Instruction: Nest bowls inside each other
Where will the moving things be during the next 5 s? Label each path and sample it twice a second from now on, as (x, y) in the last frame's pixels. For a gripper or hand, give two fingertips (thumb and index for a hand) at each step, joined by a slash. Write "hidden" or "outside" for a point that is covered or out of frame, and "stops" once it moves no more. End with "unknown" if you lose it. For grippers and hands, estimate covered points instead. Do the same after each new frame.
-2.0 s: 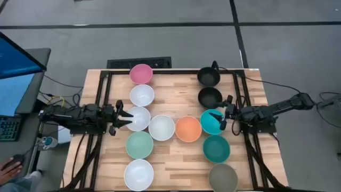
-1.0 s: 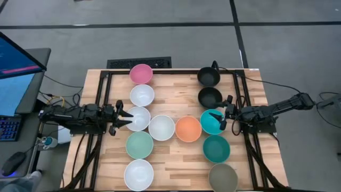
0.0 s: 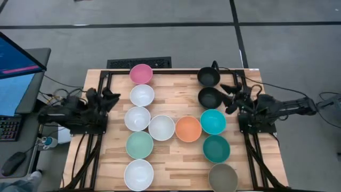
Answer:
orange bowl: (188, 129) (188, 129) (188, 129) (188, 129) (188, 129) (188, 129) (188, 128) (184, 123) (174, 119) (167, 121) (160, 123)
white bowl: (137, 119) (137, 119) (137, 119) (137, 119) (137, 119) (137, 119) (137, 119) (133, 119) (126, 118) stops
robot's left gripper: (123, 95)/(123, 99) (139, 92)/(141, 96) (157, 109)/(157, 114) (155, 107)/(155, 111) (152, 107)/(152, 111) (148, 106)/(148, 110) (148, 105)/(148, 109) (148, 104)/(148, 109) (142, 99)/(143, 103) (131, 96)/(132, 100) (130, 98)/(131, 102)
robot's right gripper: (214, 93)/(217, 85) (206, 87)/(212, 82) (196, 89)/(202, 83) (194, 106)/(197, 99) (197, 120)/(201, 112) (192, 123)/(195, 114) (190, 122)/(193, 116) (186, 113)/(187, 112) (170, 108)/(170, 107) (161, 113)/(161, 113) (160, 115)/(161, 114)

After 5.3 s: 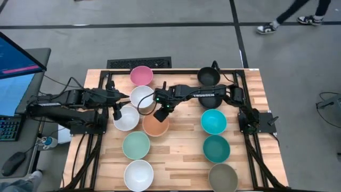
orange bowl: (156, 124) (154, 124) (154, 124) (154, 123) (154, 123) (154, 123) (154, 123) (154, 123) (159, 125) (168, 127) (176, 127)
robot's left gripper: (130, 97)/(131, 101) (131, 96)/(132, 100) (130, 96)/(132, 100) (131, 95)/(132, 99) (136, 98)/(138, 101) (134, 107)/(135, 111) (141, 111)/(141, 115) (143, 114)/(142, 118) (148, 120)/(148, 120) (161, 122)/(161, 122) (153, 104)/(153, 106)
robot's right gripper: (162, 115)/(164, 113) (159, 118)/(164, 113) (160, 111)/(165, 106) (158, 112)/(159, 111) (159, 119)/(160, 118) (159, 97)/(160, 96) (170, 74)/(171, 73) (172, 80)/(173, 79) (174, 78)/(175, 78) (185, 75)/(186, 74) (194, 72)/(198, 68)

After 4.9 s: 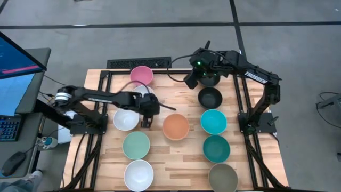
pink bowl: (142, 76) (142, 76) (142, 76) (142, 76) (142, 76) (142, 76) (141, 75) (139, 72) (153, 73) (168, 92) (176, 120)
hand on the left: outside outside (107, 190)/(109, 180) (108, 190)/(110, 181) (109, 190)/(112, 182) (111, 191)/(114, 184) (111, 191)/(115, 185) (110, 191)/(115, 186) outside outside outside
robot's left gripper: (156, 111)/(155, 112) (141, 72)/(144, 79) (132, 73)/(132, 79) (133, 74)/(131, 80) (133, 81)/(132, 86) (135, 80)/(133, 85) (136, 84)/(135, 88) (137, 83)/(137, 83) (139, 75)/(139, 75) (158, 110)/(158, 110) (164, 128)/(164, 128)
robot's right gripper: (192, 72)/(194, 70) (199, 67)/(208, 60) (204, 68)/(212, 62) (204, 67)/(212, 61) (202, 65)/(210, 59) (202, 65)/(210, 59) (202, 65)/(210, 60) (202, 65)/(210, 60) (202, 66)/(210, 60) (205, 63)/(213, 59) (202, 70)/(209, 65)

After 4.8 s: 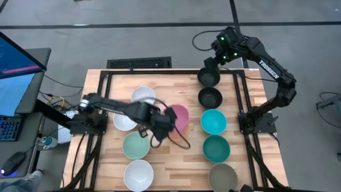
robot's left gripper: (163, 126)/(163, 126) (164, 130)/(164, 130) (163, 129)/(163, 129) (164, 127)/(163, 128) (161, 127)/(160, 128) (169, 129)/(168, 129) (167, 128)/(166, 130) (166, 129)/(165, 132) (169, 107)/(167, 110) (166, 94)/(165, 98) (160, 89)/(159, 93)
robot's right gripper: (204, 67)/(211, 62) (199, 75)/(206, 71) (198, 84)/(206, 78) (198, 84)/(206, 79) (200, 83)/(208, 78) (201, 83)/(210, 78) (202, 84)/(210, 79) (202, 83)/(211, 78) (200, 96)/(207, 89) (204, 81)/(213, 77) (197, 83)/(205, 79)

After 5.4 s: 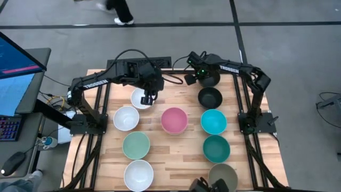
black bowl: (208, 77) (208, 77) (208, 77) (209, 78) (206, 78) (199, 74) (183, 106) (175, 117) (173, 119) (175, 118) (175, 117)
robot's left gripper: (159, 86)/(158, 90) (159, 82)/(159, 86) (160, 82)/(159, 86) (160, 82)/(159, 85) (158, 81)/(157, 85) (150, 76)/(150, 79) (137, 69)/(137, 72) (129, 81)/(129, 83) (125, 86)/(126, 88) stops
robot's right gripper: (192, 81)/(201, 78) (196, 82)/(205, 80) (195, 87)/(202, 84) (197, 84)/(199, 83) (194, 81)/(194, 81) (179, 97)/(179, 96) (183, 123)/(183, 122) (175, 131)/(175, 130) (170, 133)/(170, 131) (173, 130)/(173, 128) (172, 127)/(172, 126)

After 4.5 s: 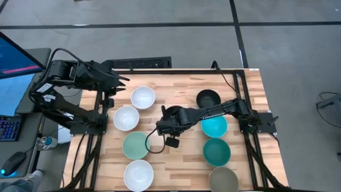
black bowl: (175, 118) (175, 117) (175, 117) (177, 117) (179, 115) (181, 115) (182, 116) stops
robot's left gripper: (126, 86)/(126, 89) (125, 86)/(126, 89) (125, 86)/(126, 89) (125, 86)/(126, 89) (126, 86)/(126, 89) (126, 87)/(126, 89) (126, 86)/(126, 89) (130, 99)/(130, 101) (145, 120)/(144, 122) stops
robot's right gripper: (173, 130)/(173, 128) (172, 127)/(172, 126) (171, 130)/(173, 124) (172, 131)/(172, 130) (173, 127)/(173, 125) (175, 129)/(176, 126) (169, 127)/(172, 120) (191, 86)/(199, 82) (200, 101)/(208, 99) (192, 100)/(199, 99) (192, 102)/(199, 100)

